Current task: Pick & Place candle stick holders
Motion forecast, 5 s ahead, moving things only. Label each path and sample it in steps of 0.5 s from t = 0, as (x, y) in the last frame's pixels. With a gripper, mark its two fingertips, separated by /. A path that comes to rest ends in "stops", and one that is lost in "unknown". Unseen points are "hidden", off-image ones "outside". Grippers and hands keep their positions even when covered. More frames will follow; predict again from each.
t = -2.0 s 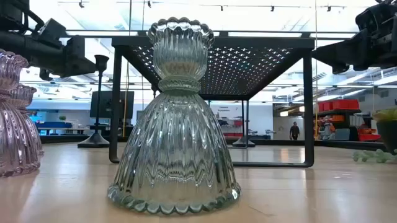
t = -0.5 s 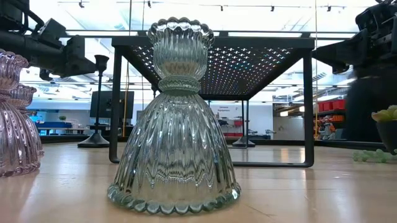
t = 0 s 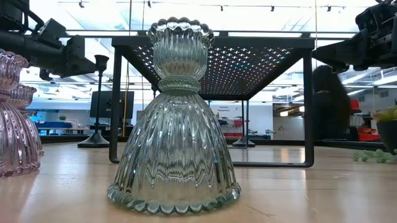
short black candlestick holder: (243, 113) (243, 113) (243, 113) (243, 113) (243, 113) (243, 113) (243, 113) (244, 113) (242, 93) (239, 68) (237, 43)
robot's left gripper: (96, 70)/(99, 68) (99, 68)/(102, 66) (99, 68)/(102, 66) (102, 65)/(105, 63) stops
robot's right gripper: (314, 52)/(310, 55) (315, 32)/(311, 36) (323, 12)/(317, 19) (301, 28)/(304, 31) (258, 60)/(261, 62) (243, 72)/(252, 75) (232, 79)/(242, 83) (234, 85)/(242, 86) (235, 67)/(238, 68) outside/(238, 1) outside

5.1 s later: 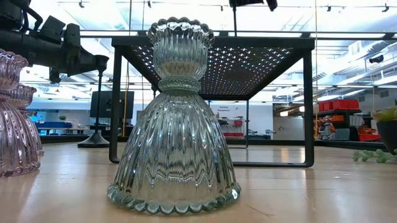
robot's left gripper: (102, 66)/(105, 63) (102, 66)/(105, 63) (102, 66)/(105, 63) (102, 66)/(105, 63) (102, 66)/(105, 63) (102, 66)/(105, 63) (102, 66)/(105, 63) (102, 69)/(105, 66) (98, 64)/(101, 55) (101, 59)/(102, 51) (97, 76)/(100, 69)
robot's right gripper: outside/(232, 3) (229, 3)/(232, 7) (227, 9)/(230, 13) (226, 7)/(230, 12) (225, 7)/(230, 13) (224, 5)/(230, 13) outside/(232, 8) outside outside stops

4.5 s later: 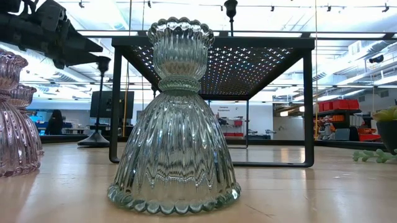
medium black candlestick holder: (99, 102) (99, 102) (99, 102) (114, 49) (143, 13) (187, 2) (204, 2) (210, 1) hidden (305, 1) (287, 5)
robot's left gripper: (101, 59)/(102, 51) (97, 76)/(100, 69) (111, 78)/(113, 75) (123, 37)/(123, 36) outside outside outside outside outside outside outside

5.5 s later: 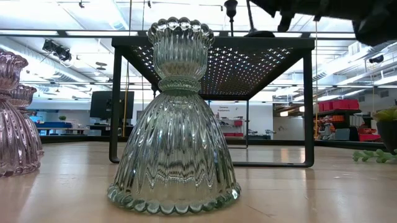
medium black candlestick holder: (251, 11) (239, 19) (237, 22) (235, 23) stops
tall black candlestick holder: (154, 110) (154, 110) (154, 110) (154, 110) (154, 110) (154, 110) (154, 110) (154, 110) (154, 110) (153, 105) (151, 92)
robot's left gripper: outside outside outside outside outside outside (138, 37)/(138, 37) (135, 95)/(138, 94) (136, 94)/(146, 92) (145, 96)/(155, 95) (157, 100)/(161, 101)
robot's right gripper: outside (231, 4)/(231, 4) (228, 9)/(228, 9) (227, 10)/(228, 12) (227, 15)/(228, 18) (238, 1)/(241, 8) outside outside outside stops

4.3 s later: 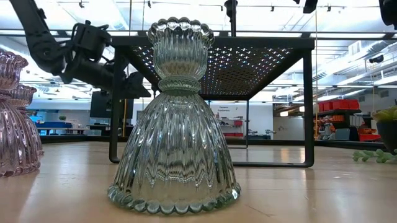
tall black candlestick holder: (154, 110) (152, 97) (150, 85) (148, 72) (142, 28) (138, 1) hidden (215, 0) hidden hidden (289, 2)
robot's left gripper: (141, 96)/(151, 95) (157, 96)/(167, 96) (162, 100)/(163, 100) (156, 62)/(156, 62) outside outside outside outside outside outside outside

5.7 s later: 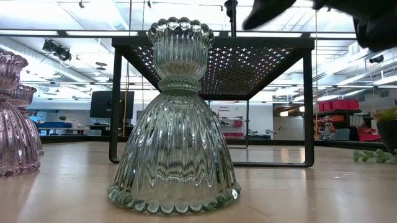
tall black candlestick holder: (264, 2) (248, 5) stops
robot's left gripper: outside outside outside outside outside outside outside (31, 23)/(29, 21) outside outside (4, 122)/(9, 127)

